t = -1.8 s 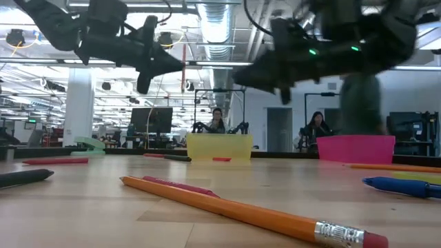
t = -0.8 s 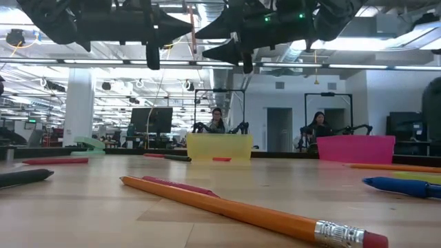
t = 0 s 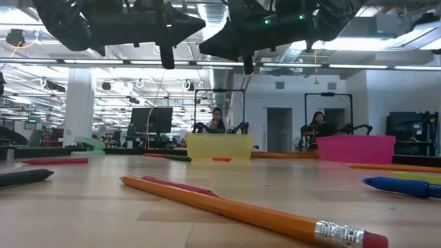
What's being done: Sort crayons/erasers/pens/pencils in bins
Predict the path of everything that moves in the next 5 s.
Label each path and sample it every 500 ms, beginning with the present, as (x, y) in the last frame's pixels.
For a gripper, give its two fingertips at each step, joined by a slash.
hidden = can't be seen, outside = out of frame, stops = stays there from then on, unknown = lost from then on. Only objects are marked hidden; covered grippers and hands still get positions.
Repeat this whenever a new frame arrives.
orange pencil: (394, 167) (375, 166) (357, 165) (341, 164) (336, 163) (321, 162) (266, 134) (226, 88) (217, 69) (217, 67) (212, 70)
robot's left gripper: (205, 24)/(205, 24) (198, 47)/(198, 47) (186, 54)/(186, 54) (186, 55)/(186, 55) (186, 61)/(186, 61) (186, 71)/(186, 63) (186, 71)/(186, 64) (193, 64)/(192, 49) (212, 50)/(211, 35) (212, 30)/(212, 29) (209, 38)/(209, 37)
robot's right gripper: (200, 47)/(202, 49) (239, 100)/(239, 101) (306, 153)/(311, 152) (314, 164)/(319, 163) (320, 172)/(323, 171) (305, 162)/(305, 162) (247, 128)/(248, 129) (214, 67)/(214, 68) (210, 49)/(210, 50) (209, 45)/(210, 47) (209, 51)/(214, 66)

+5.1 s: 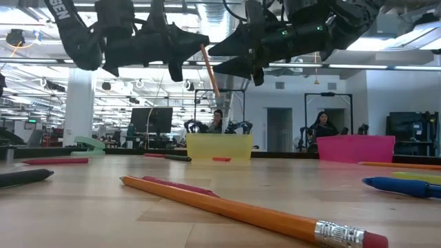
orange pencil: (210, 71) (195, 99) (199, 121) (204, 122) (212, 132) hidden hidden hidden hidden hidden hidden
robot's left gripper: (209, 41)/(208, 40) (212, 70)/(212, 69) (221, 107)/(221, 107) (230, 93)/(231, 93) (236, 117)/(236, 117) (234, 119)/(236, 119) (234, 85)/(234, 85) (213, 70)/(213, 70) (177, 63)/(177, 63) (169, 62)/(169, 62) (168, 71)/(168, 71)
robot's right gripper: (209, 51)/(214, 67) (217, 79)/(220, 85) (219, 77)/(219, 77) (220, 79)/(220, 80) (220, 79)/(220, 79) (220, 81)/(220, 81) (222, 86)/(222, 86) (224, 90)/(224, 90) (215, 83)/(215, 83) (192, 106)/(193, 107) (186, 137)/(194, 139)

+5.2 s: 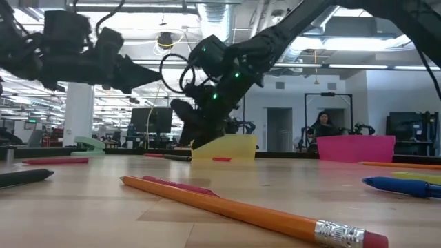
black pen: (177, 158) (181, 158) (185, 158) (207, 160) (242, 162) (252, 163) (255, 163) (257, 162) (259, 159) (278, 132) (303, 104)
robot's right gripper: (181, 145)/(194, 147) (181, 160)/(191, 160) (194, 170)/(196, 170) (224, 151)/(225, 151) (264, 168)/(268, 168) (256, 155)/(269, 155) (250, 160)/(258, 161) (253, 174)/(260, 173) (259, 171)/(260, 171) (267, 135)/(268, 135) (322, 101)/(323, 100)

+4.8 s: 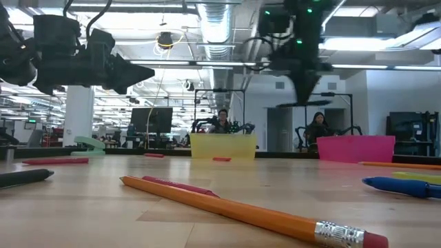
robot's left gripper: (155, 73)/(155, 73) (155, 73)/(155, 73) (155, 73)/(155, 73) (155, 74)/(155, 74) (155, 74)/(155, 74) (155, 74)/(155, 74) (155, 75)/(155, 75) (171, 94)/(171, 94) (121, 120)/(121, 120) (65, 138)/(68, 138) (69, 157)/(72, 157)
robot's right gripper: (301, 106)/(302, 106) (338, 115)/(339, 114) (343, 137)/(345, 137) (344, 148)/(347, 147) (339, 149)/(345, 147) (334, 124)/(337, 123) (302, 102)/(302, 102) (282, 82)/(282, 82) (282, 91)/(282, 91) (280, 90)/(281, 90) (277, 82)/(277, 82)

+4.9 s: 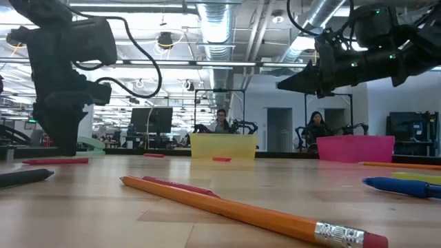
red crayon: (56, 161) (56, 161) (54, 161) (124, 122) (163, 98) (174, 84) (179, 71) (186, 67) (188, 66) (188, 65) (288, 66)
robot's left gripper: (67, 155)/(71, 155) (68, 164)/(70, 164) (69, 162)/(69, 162) (135, 122)/(136, 121) (173, 92)/(174, 91) (181, 78)/(181, 77) (184, 68)/(184, 67) (191, 62)/(191, 61) (193, 63)/(193, 61) (191, 59)/(191, 46) (170, 50)/(171, 43)
robot's right gripper: (278, 84)/(278, 84) (277, 82)/(277, 82) (277, 82)/(277, 82) (277, 92)/(277, 92) (232, 90)/(233, 94) (184, 68)/(187, 85) (181, 67)/(185, 81) (182, 60)/(184, 72) (183, 65)/(183, 68) (182, 64)/(182, 67) (213, 82)/(214, 84)

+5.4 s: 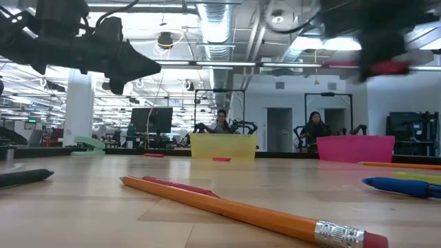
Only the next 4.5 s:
robot's left gripper: (161, 69)/(161, 67) (161, 69)/(161, 69) (163, 64)/(163, 64) (163, 63)/(163, 63) (163, 63)/(163, 63) (162, 70)/(162, 70) (163, 71)/(163, 71) (161, 80)/(161, 80) (161, 82)/(161, 82) (160, 84)/(160, 84)
robot's right gripper: (352, 73)/(353, 77) outside outside outside outside outside (371, 89)/(371, 89) (282, 118)/(282, 118) (235, 128)/(237, 129) (220, 142)/(232, 145)

